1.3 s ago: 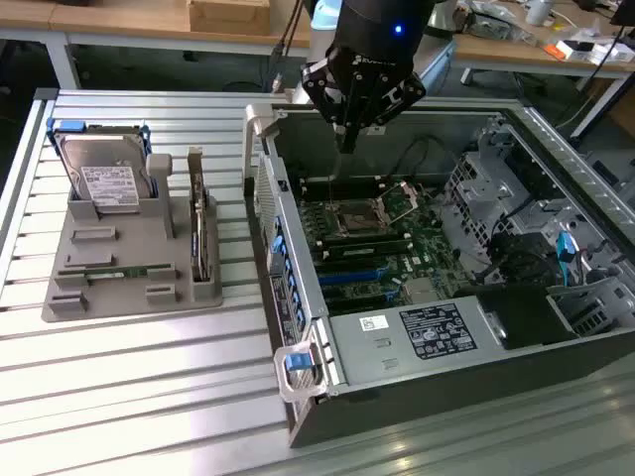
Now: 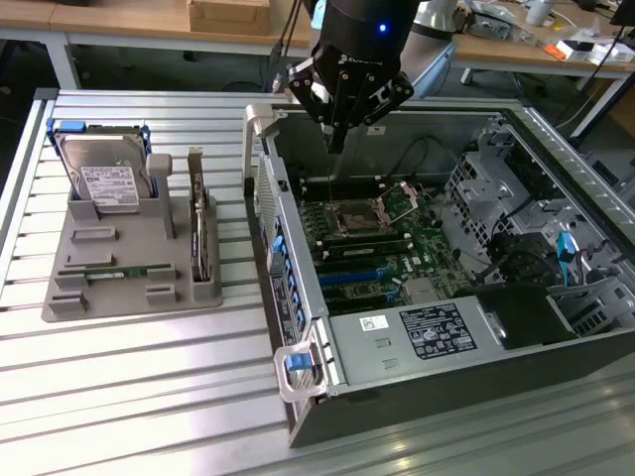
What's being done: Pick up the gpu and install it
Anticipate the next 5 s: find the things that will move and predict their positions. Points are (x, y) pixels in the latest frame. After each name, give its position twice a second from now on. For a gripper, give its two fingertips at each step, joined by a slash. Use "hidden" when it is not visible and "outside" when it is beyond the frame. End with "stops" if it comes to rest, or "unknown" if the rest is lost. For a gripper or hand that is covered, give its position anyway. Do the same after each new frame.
gripper: (337, 151)/(335, 151) (334, 151)/(332, 151) (333, 151)/(330, 151) (331, 151)/(329, 151) (331, 151)/(329, 151) (330, 151)/(327, 151) (327, 151)/(325, 151) (325, 151)/(323, 151) (324, 152)/(321, 152) stops

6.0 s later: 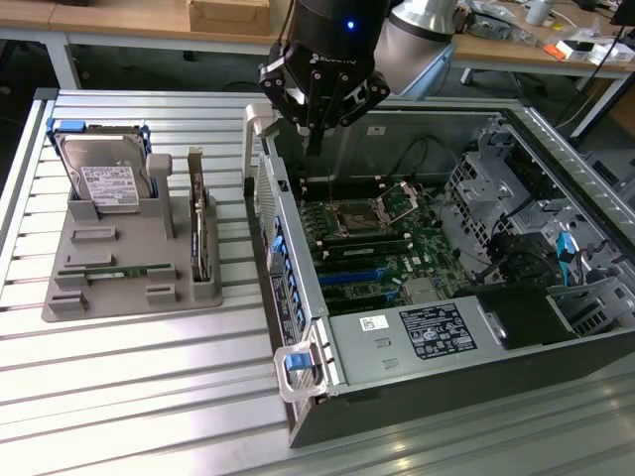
gripper: (315, 153)/(312, 153) (310, 153)/(308, 153) (304, 154)/(301, 154) (300, 154)/(297, 154) (297, 154)/(295, 154) (293, 154)/(291, 154) (289, 154)/(286, 154) (284, 155)/(282, 155) (274, 155)/(272, 155) (269, 155)/(267, 155) (264, 156)/(262, 155)

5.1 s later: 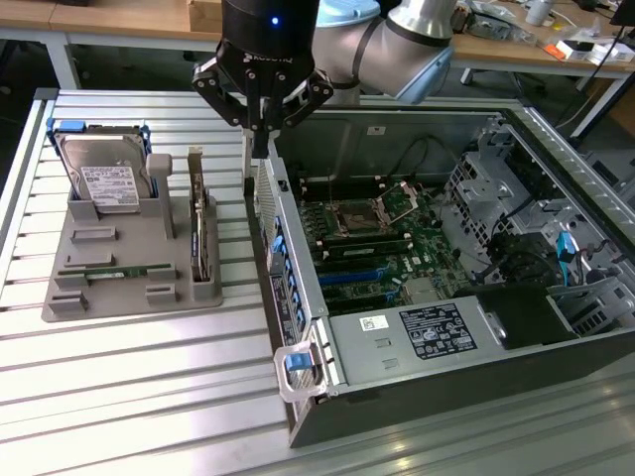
gripper: (262, 156)/(260, 156) (255, 156)/(252, 156) (245, 156)/(242, 156) (240, 157)/(237, 157) (233, 157)/(230, 157) (225, 157)/(223, 157) (215, 158)/(213, 158) (210, 158)/(208, 158) (210, 158)/(208, 158) (210, 158)/(208, 158) (222, 158)/(196, 158)

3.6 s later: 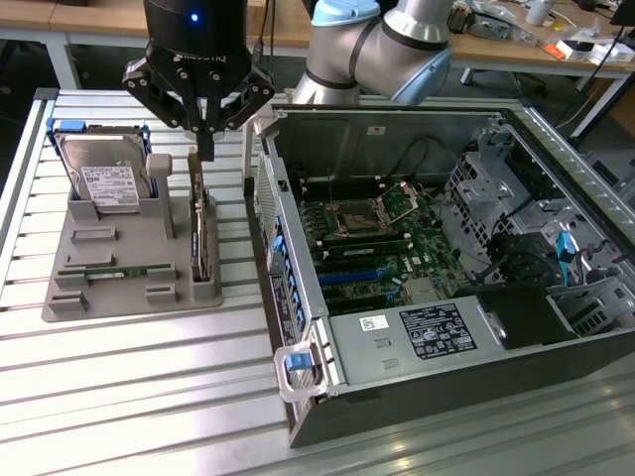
gripper: (210, 158)/(208, 158) (210, 158)/(208, 158) (210, 158)/(208, 158) (223, 158)/(194, 158) (223, 158)/(194, 158) (220, 161)/(191, 161) (219, 162)/(190, 162) stops

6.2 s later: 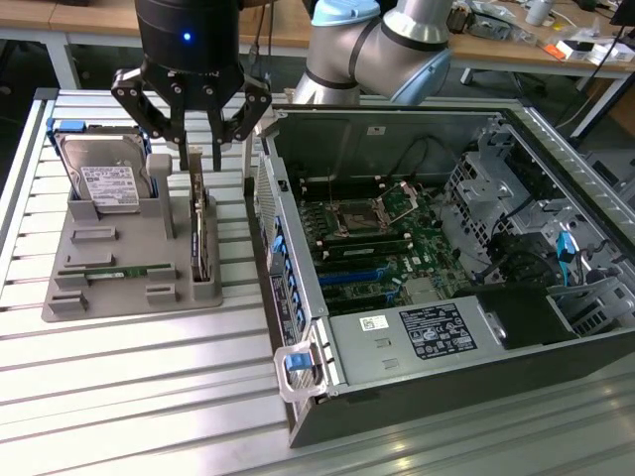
gripper: (217, 168)/(189, 168) (217, 169)/(189, 169) (217, 170)/(189, 170) (217, 171)/(190, 171) (217, 173)/(189, 173) (217, 175)/(190, 175) (217, 176)/(190, 176) stops

